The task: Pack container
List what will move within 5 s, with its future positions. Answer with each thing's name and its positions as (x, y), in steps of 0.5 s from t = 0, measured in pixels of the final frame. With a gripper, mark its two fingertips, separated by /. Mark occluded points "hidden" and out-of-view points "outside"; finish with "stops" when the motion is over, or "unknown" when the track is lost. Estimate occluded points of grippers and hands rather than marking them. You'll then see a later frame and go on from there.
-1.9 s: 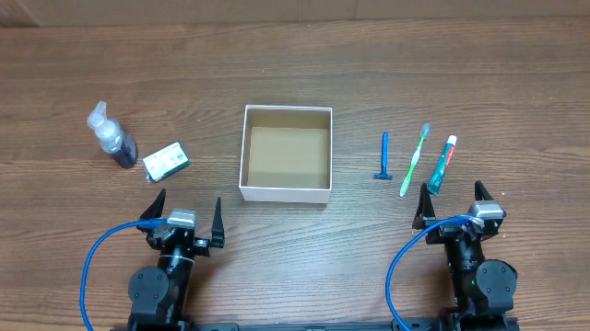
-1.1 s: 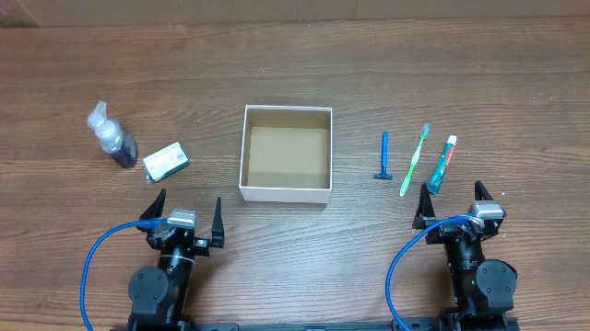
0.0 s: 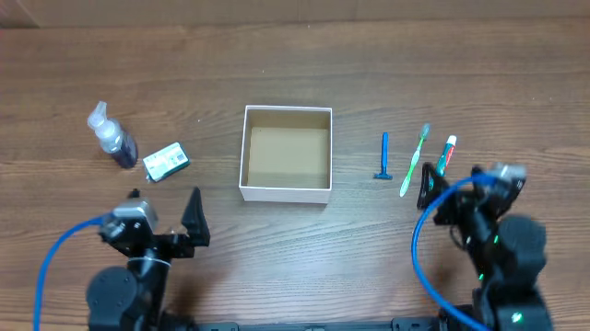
clear pump bottle with dark liquid: (113, 137) (113, 137) (113, 137) (113, 137) (113, 137) (113, 137) (116, 138) (204, 87) (256, 100) (255, 125) (249, 137)
robot's left gripper: (139, 193)/(194, 189) (101, 167)/(166, 157) (50, 144)/(104, 127) (80, 123)/(128, 117) (92, 132)/(134, 126) (97, 135)/(135, 128) (108, 133)/(123, 130) (126, 69)/(147, 68) (262, 94)/(279, 96) (248, 112)/(264, 114) (226, 127)/(272, 132)
robot's right gripper: (426, 163)/(472, 167) (423, 140)/(472, 152) (436, 138)/(483, 153) (435, 138)/(483, 153) (435, 138)/(483, 153) (435, 138)/(483, 153) (436, 138)/(483, 153) (448, 137)/(497, 155) stops

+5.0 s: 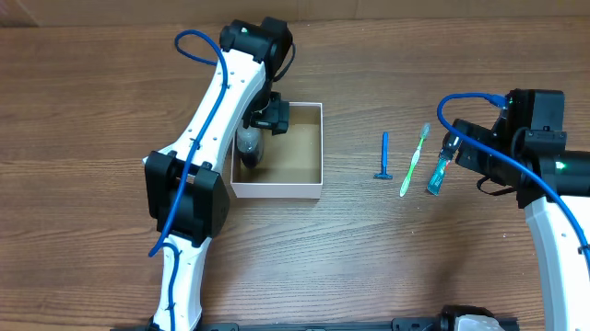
green and white soap packet: (166, 162) (166, 162) (166, 162) (165, 164) (164, 163) (192, 119) (270, 131) (294, 140) stops
blue razor: (383, 156) (383, 156) (383, 156) (383, 156) (383, 156) (383, 156) (383, 156) (383, 156) (383, 156) (383, 156) (376, 136)
robot's left gripper: (226, 127)/(272, 132) (125, 110)/(183, 102) (145, 130)/(182, 153) (163, 152)/(189, 168) (170, 156)/(180, 163) (166, 79)/(185, 86) (286, 109)/(302, 111) (275, 88)/(324, 95) (82, 122)/(142, 99) (95, 128)/(153, 108) (96, 127)/(153, 107)
robot's right gripper: (446, 141)/(495, 159) (446, 141)/(495, 159) (446, 141)/(495, 159) (447, 139)/(495, 157) (446, 140)/(495, 157) (446, 140)/(495, 158) (446, 140)/(495, 158) (446, 140)/(491, 156) (385, 124)/(426, 128) (369, 154)/(408, 158) (378, 156)/(397, 157)

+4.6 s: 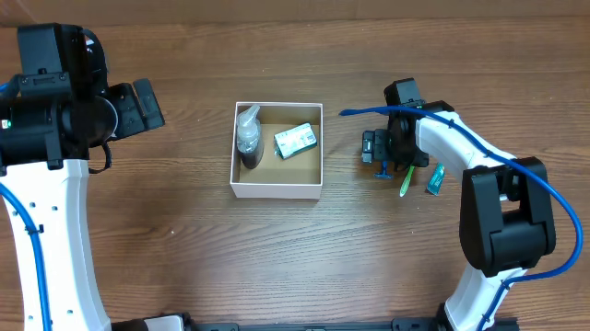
blue razor: (383, 156) (375, 131) (366, 106) (318, 103) (306, 139) (297, 165) stops
green toothbrush: (415, 160) (415, 160) (415, 160) (415, 160) (415, 160) (415, 160) (415, 160) (414, 159) (395, 153) (314, 147) (294, 150)
robot's right gripper: (369, 156)/(407, 159) (382, 156)/(393, 157) (389, 160)/(391, 160) (306, 111)/(308, 111) (289, 129)/(318, 129) (409, 123)/(440, 137) (402, 151)/(431, 164) (414, 156)/(420, 158) (403, 108)/(404, 109) (297, 126)/(300, 126) (343, 85)/(378, 89)

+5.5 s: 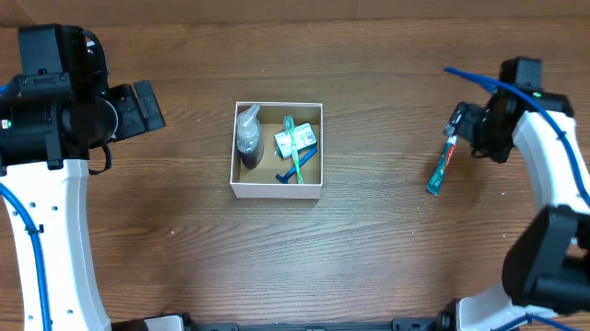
green toothbrush: (294, 150) (294, 150) (294, 150) (294, 150) (294, 150) (280, 154) stops
teal and red toothpaste tube: (442, 165) (442, 165) (445, 166) (426, 116) (302, 134) (313, 159) stops
robot's left gripper: (96, 129)/(154, 109) (96, 130)/(154, 110) (96, 130)/(154, 110) (96, 130)/(154, 110) (96, 130)/(154, 110) (102, 127)/(160, 113) (170, 102)/(221, 110) (138, 135)/(200, 144) (131, 253)/(193, 258) stops
robot's right gripper: (449, 130)/(483, 147) (431, 156)/(462, 172) (442, 164)/(450, 168) (442, 139)/(444, 139) (303, 133)/(305, 132) (305, 115)/(333, 109) (435, 57)/(485, 71) (441, 115)/(492, 129) (434, 181)/(481, 194) (436, 185)/(485, 193) (425, 183)/(476, 180)

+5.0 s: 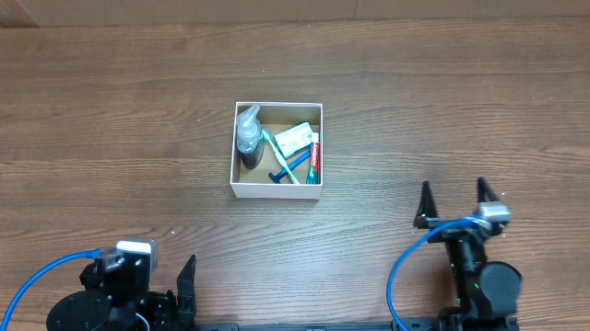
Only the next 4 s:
robot's left gripper: (131, 253)/(193, 259) (131, 253)/(193, 259) (129, 246)/(191, 251) (141, 199)/(198, 203) (153, 193)/(205, 198) stops

